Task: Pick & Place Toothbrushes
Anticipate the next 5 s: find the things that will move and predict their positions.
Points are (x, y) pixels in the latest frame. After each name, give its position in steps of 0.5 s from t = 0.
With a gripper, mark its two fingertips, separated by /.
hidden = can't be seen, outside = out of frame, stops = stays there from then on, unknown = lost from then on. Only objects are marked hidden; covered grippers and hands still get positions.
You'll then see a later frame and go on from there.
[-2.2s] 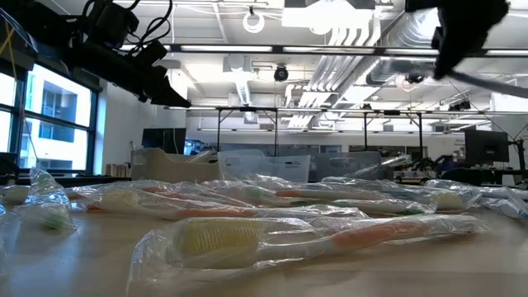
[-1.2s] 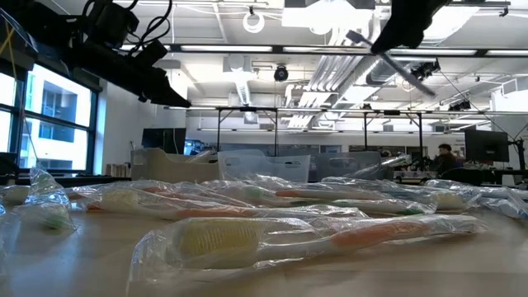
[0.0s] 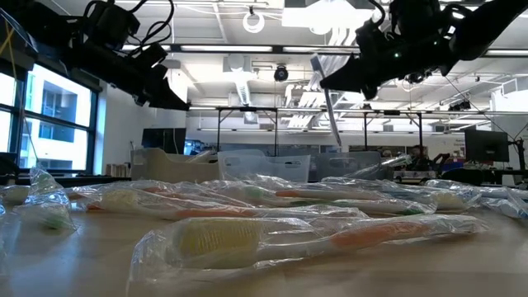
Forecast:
blue toothbrush in clear wrapper: (327, 100) (325, 96) (324, 91) (323, 87) (320, 61) (319, 51) (313, 52) (284, 54) (271, 60) (268, 67) (268, 67)
robot's left gripper: (189, 108)/(189, 108) (189, 108)/(189, 108) (189, 108)/(189, 108) (189, 108)/(189, 108) (189, 107)/(189, 107) (200, 72)/(200, 72) (203, 82)/(206, 79) (219, 82)/(220, 76) (244, 86)/(244, 80) (267, 86)/(268, 80) (267, 90)/(268, 84)
robot's right gripper: (320, 85)/(320, 86) (320, 82)/(320, 82) (320, 82)/(320, 82) (319, 74)/(319, 74) (319, 41)/(320, 42) (321, 34)/(321, 35) (314, 40)/(315, 41) (286, 39)/(286, 40) (271, 46)/(271, 46) (270, 51)/(270, 52) (270, 50)/(270, 51)

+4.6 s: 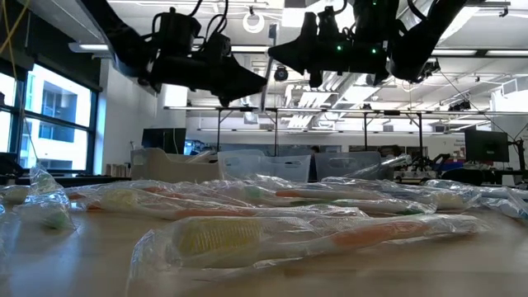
blue toothbrush in clear wrapper: (268, 68) (268, 67) (269, 67) (269, 66) (270, 66) (314, 164) (323, 183) stops
robot's left gripper: (267, 88)/(268, 82) (267, 90)/(268, 84) (267, 89)/(267, 87) (267, 89)/(267, 87) (267, 88)/(267, 86) (260, 101)/(260, 101) (262, 92)/(262, 92) (257, 77)/(257, 77) stops
robot's right gripper: (270, 52)/(270, 52) (270, 50)/(270, 51) (271, 51)/(271, 51) (269, 47)/(269, 49) (269, 36)/(271, 49) (288, 63)/(294, 73) (299, 91)/(300, 97) (324, 125)/(321, 129) (347, 150)/(342, 152) (349, 187)/(344, 186) (345, 191)/(340, 189)

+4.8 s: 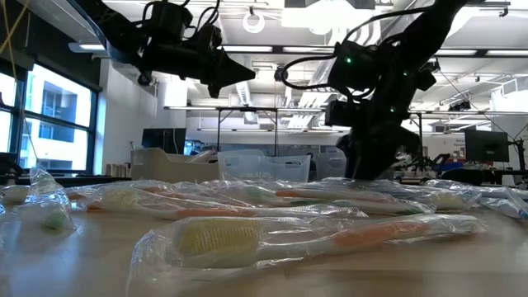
blue toothbrush in clear wrapper: (323, 183) (323, 179) (322, 174) (324, 145) (327, 100) (318, 59) (301, 31) (277, 35) (271, 35) stops
robot's left gripper: (256, 76)/(256, 76) (256, 76)/(256, 76) (256, 76)/(256, 76) (256, 76)/(256, 76) (246, 59)/(246, 59) (243, 52)/(243, 52) (244, 48)/(244, 45) (251, 30)/(251, 23) (257, 28)/(257, 19) (261, 26)/(261, 18) (263, 23)/(263, 14)
robot's right gripper: (350, 193)/(345, 192) (340, 189)/(337, 188) (339, 187)/(338, 187) (333, 147)/(333, 147) (337, 103)/(337, 103) (321, 64)/(322, 64) (308, 44)/(308, 45) (280, 44)/(280, 45) (276, 48)/(276, 48) stops

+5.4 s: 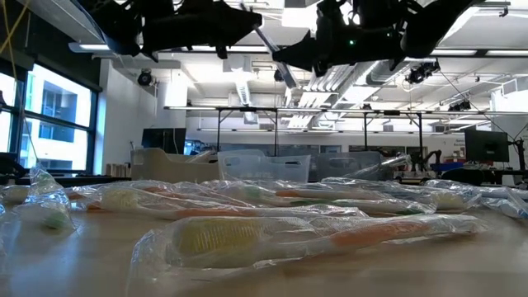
blue toothbrush in clear wrapper: (270, 45) (270, 46) (267, 50) (263, 64) (263, 85) (262, 109) (259, 134) (261, 152) (261, 154) (263, 163) (264, 176)
robot's left gripper: (263, 21)/(263, 17) (263, 21)/(263, 18) (263, 21)/(263, 19) (256, 46)/(257, 44) (255, 45)/(256, 44) (263, 88)/(264, 86) (262, 108)/(263, 106) (265, 127)/(267, 124) (263, 130)/(266, 127) (263, 123)/(270, 118) (269, 113)/(274, 108)
robot's right gripper: (273, 59)/(274, 60) (272, 58)/(273, 59) (278, 68)/(284, 74) (319, 62)/(322, 67) (333, 84)/(334, 85) (345, 83)/(345, 83) (358, 99)/(358, 99) stops

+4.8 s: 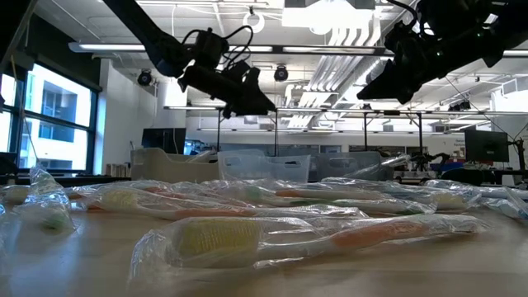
robot's left gripper: (267, 112)/(274, 107) (272, 112)/(272, 111) (253, 93)/(253, 93) (227, 86)/(227, 86) (209, 80)/(209, 80) (202, 78)/(202, 78) (201, 82)/(201, 82) (201, 85)/(201, 85) stops
robot's right gripper: (357, 97)/(357, 97) (357, 97)/(357, 97) (357, 98)/(357, 98) (357, 98)/(357, 98) (356, 97)/(356, 97) (356, 97)/(356, 97) (361, 101)/(361, 101) (397, 125)/(397, 125) (432, 157)/(432, 157) (438, 173)/(453, 173) (434, 183)/(449, 183)

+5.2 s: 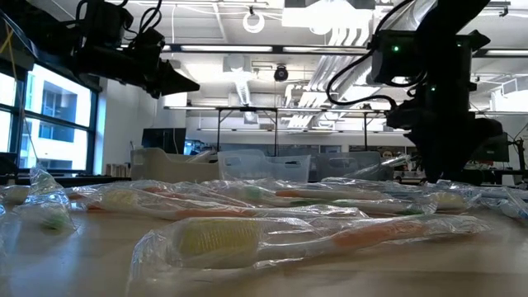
blue and white wrapped toothbrush: (474, 195) (475, 195) (476, 196) (476, 196) (455, 173) (421, 135) (391, 95) (371, 93) (318, 106) (280, 91) (276, 89)
robot's left gripper: (200, 87)/(200, 87) (200, 89)/(200, 89) (200, 89)/(200, 89) (200, 89)/(200, 89) (200, 89)/(200, 89) (200, 89)/(200, 89) (199, 90)/(199, 90) (201, 79)/(201, 79) (197, 74)/(197, 74) (200, 79)/(200, 79) (209, 82)/(210, 77)
robot's right gripper: (434, 183)/(449, 183) (440, 196)/(456, 196) (443, 201)/(460, 201) (446, 201)/(457, 201) (447, 199)/(448, 199) (383, 148)/(384, 149) (362, 83)/(362, 83) (345, 78)/(346, 78) (302, 86)/(302, 86) (273, 67)/(273, 67) (270, 65)/(270, 65)

